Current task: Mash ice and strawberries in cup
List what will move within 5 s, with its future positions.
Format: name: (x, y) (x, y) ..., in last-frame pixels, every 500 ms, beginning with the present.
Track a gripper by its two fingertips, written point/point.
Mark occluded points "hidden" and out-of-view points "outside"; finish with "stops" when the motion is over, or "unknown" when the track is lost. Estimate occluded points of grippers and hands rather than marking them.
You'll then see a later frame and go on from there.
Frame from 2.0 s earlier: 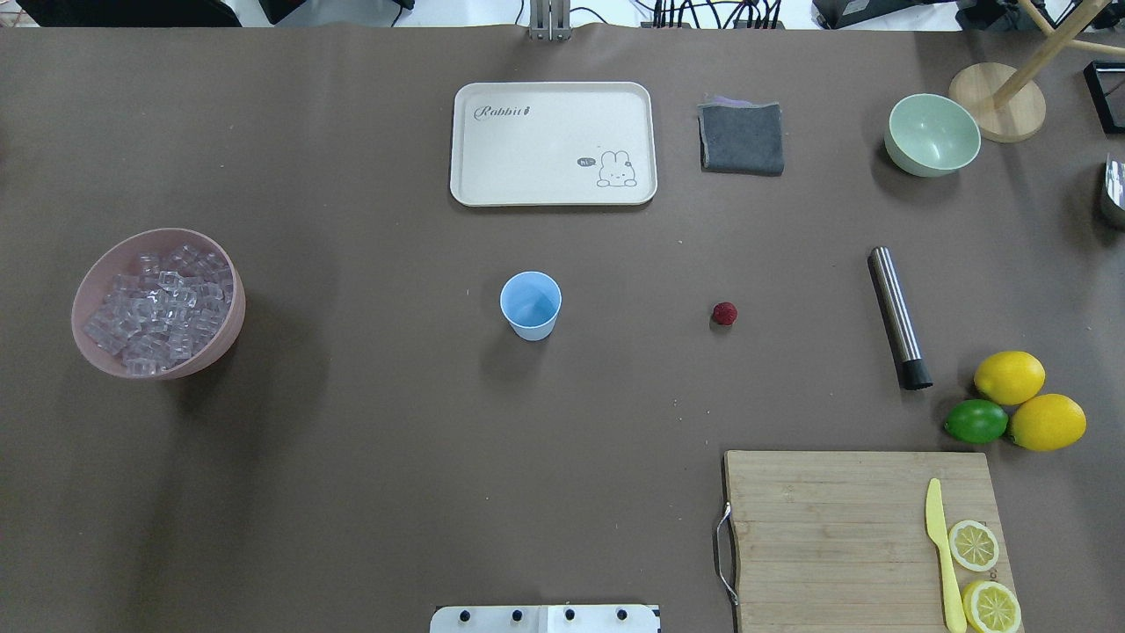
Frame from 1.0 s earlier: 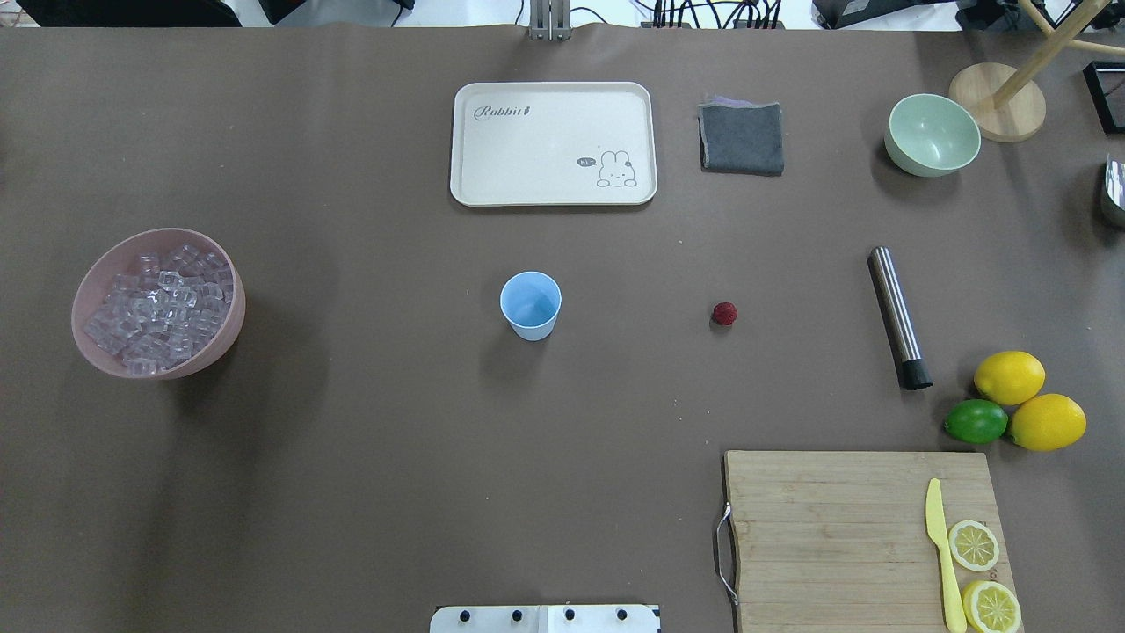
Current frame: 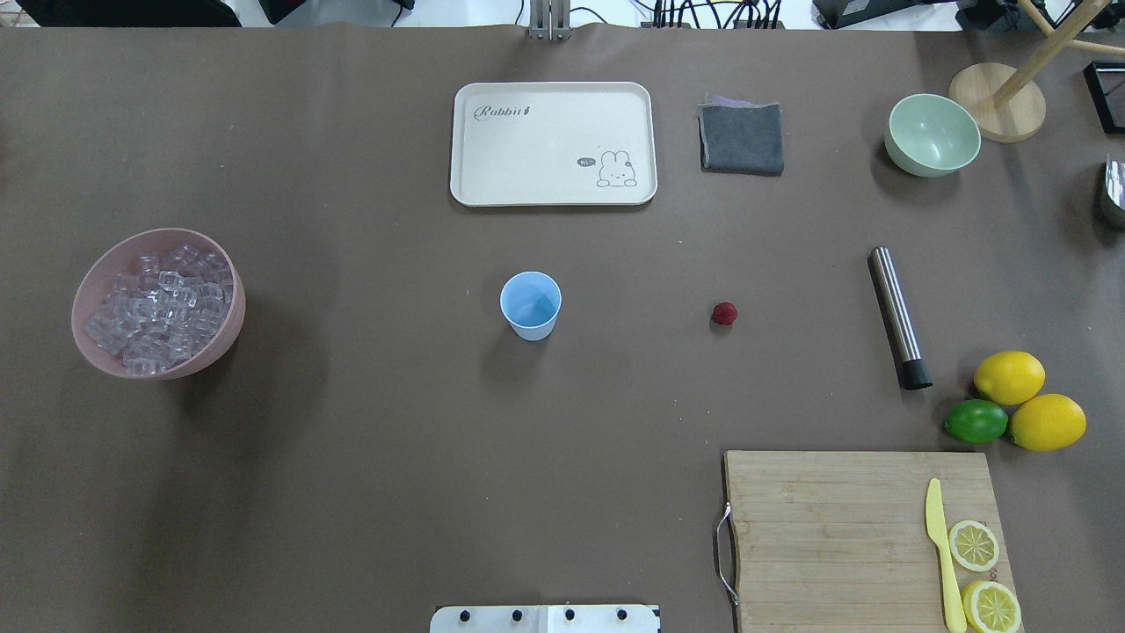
robot's left gripper: outside outside outside outside outside/(32, 233) (72, 248)/(134, 263) (106, 288)/(170, 299) (105, 305)/(168, 316) (109, 307)/(170, 319) (120, 309)/(169, 318) (121, 310)/(166, 319)

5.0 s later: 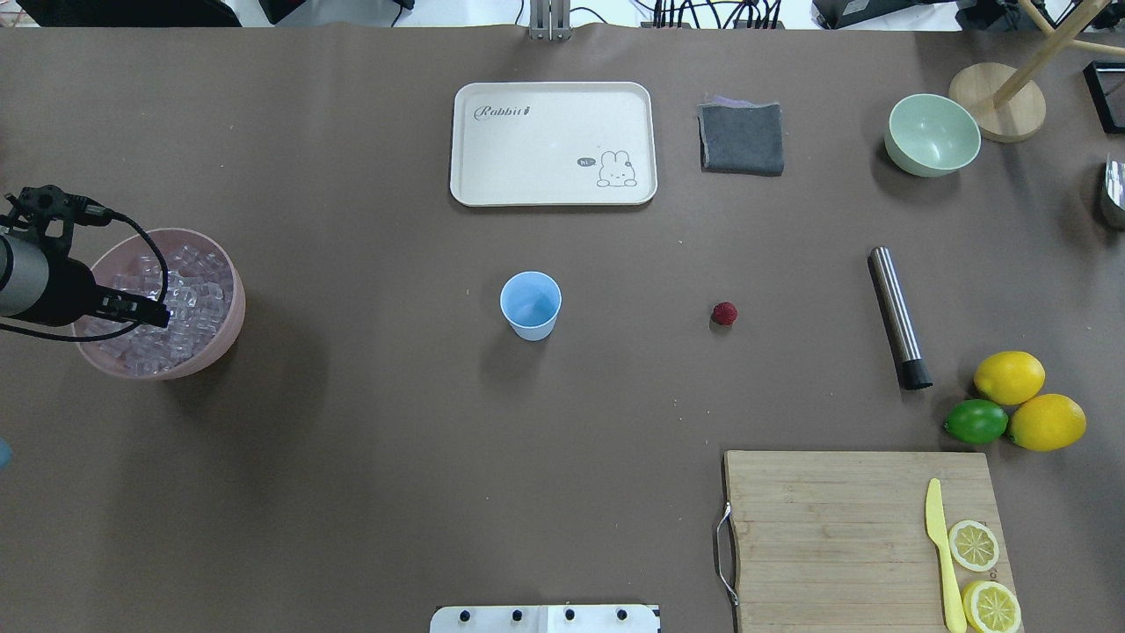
clear ice cube: (167, 315) (164, 314) (157, 312) (168, 301) (205, 271) (294, 255) (416, 260) (530, 278) (564, 285) (535, 308) (529, 313)
robot's left gripper: (121, 310)/(166, 319) (130, 312)/(162, 318) (140, 312)/(155, 316) (146, 307)/(161, 310) (187, 273)/(201, 276) (278, 241)/(293, 241) (397, 267)/(413, 265) (508, 295)/(524, 293) (525, 296)/(545, 293) (496, 298)/(560, 289) (407, 300)/(482, 307)

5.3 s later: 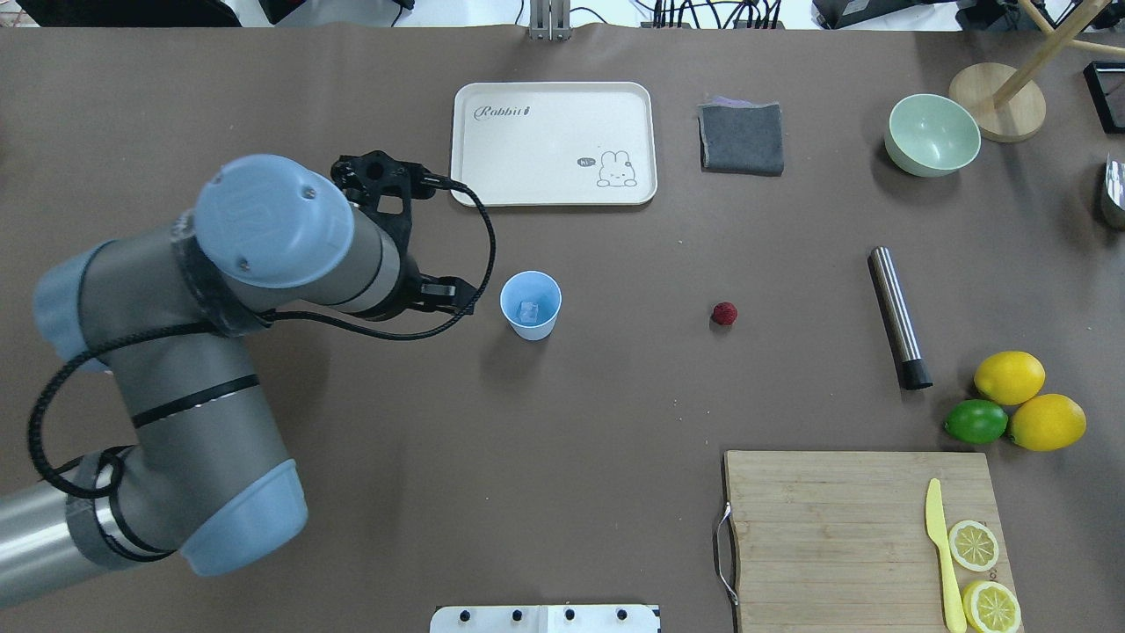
robot's left gripper: (317, 287)/(393, 303) (197, 280)/(268, 311) (153, 271)/(215, 307) (117, 275)/(172, 316) (110, 285)/(158, 326) (108, 295)/(156, 335) (122, 316)/(160, 348) stops

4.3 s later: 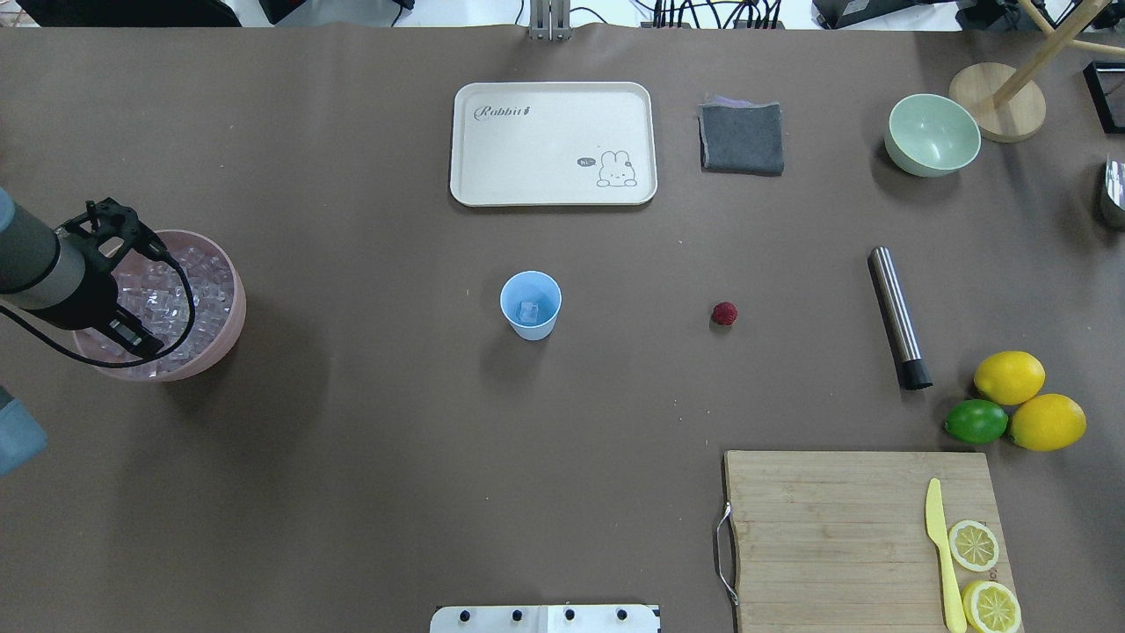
clear ice cube: (156, 346) (158, 348) (159, 349) (159, 349) (155, 344) (155, 341) (159, 303) (223, 262) (335, 252) (454, 273) (547, 290)
robot's left gripper: (129, 325)/(157, 349) (128, 323)/(159, 350) (126, 321)/(161, 350) (128, 322)/(160, 349) (140, 329)/(156, 343) (143, 328)/(157, 340) (141, 294)/(155, 305) (197, 251)/(213, 258) (319, 259)/(337, 261) (461, 294)/(481, 294) (516, 311)/(536, 309)

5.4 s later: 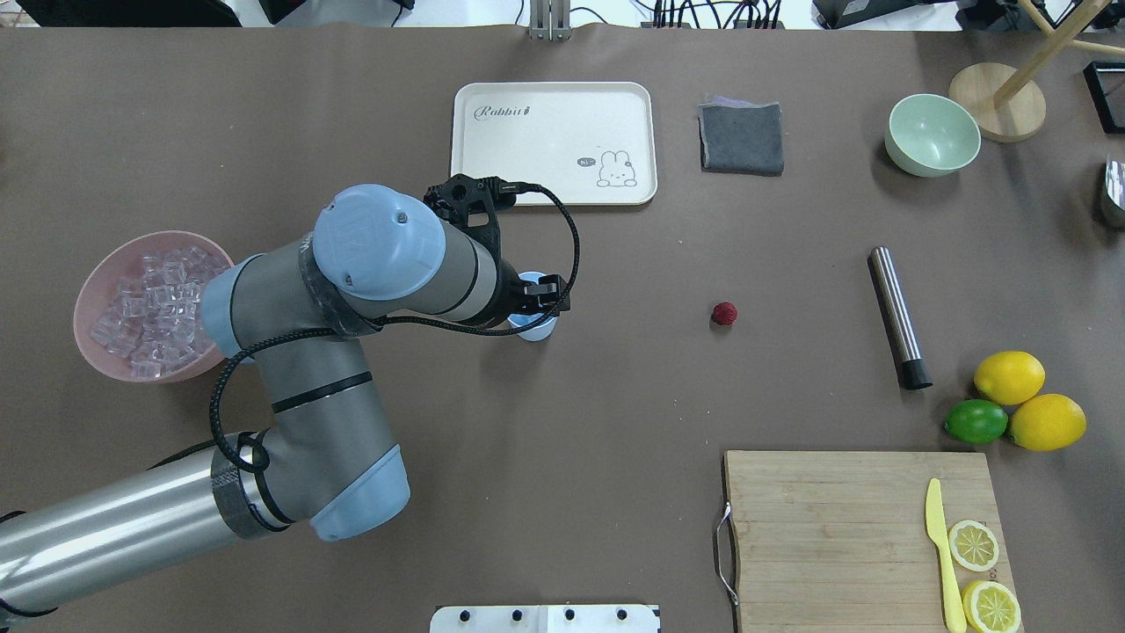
clear ice cube: (559, 295) (529, 311) stops
robot's left gripper: (504, 312)/(549, 308) (445, 311)/(514, 313) (305, 277)/(373, 297) (166, 250)/(226, 283) (142, 240)/(189, 284) (141, 252)/(178, 298) (131, 270)/(161, 314) (147, 280)/(172, 319) (151, 282)/(173, 318) (152, 272)/(174, 306) (151, 259)/(174, 292)

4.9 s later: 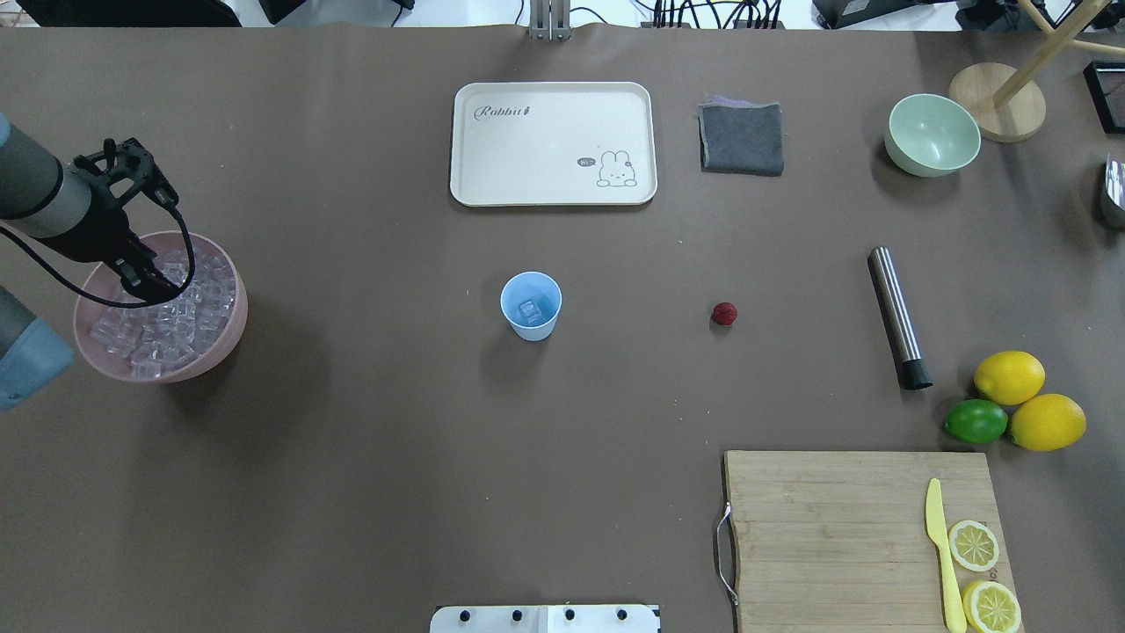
robot's left gripper: (151, 260)/(173, 294) (152, 260)/(175, 292) (155, 265)/(173, 290) (163, 273)/(171, 283) (162, 269)/(162, 269) (162, 260)/(170, 270) (159, 256)/(188, 280) (152, 260)/(194, 281) stops

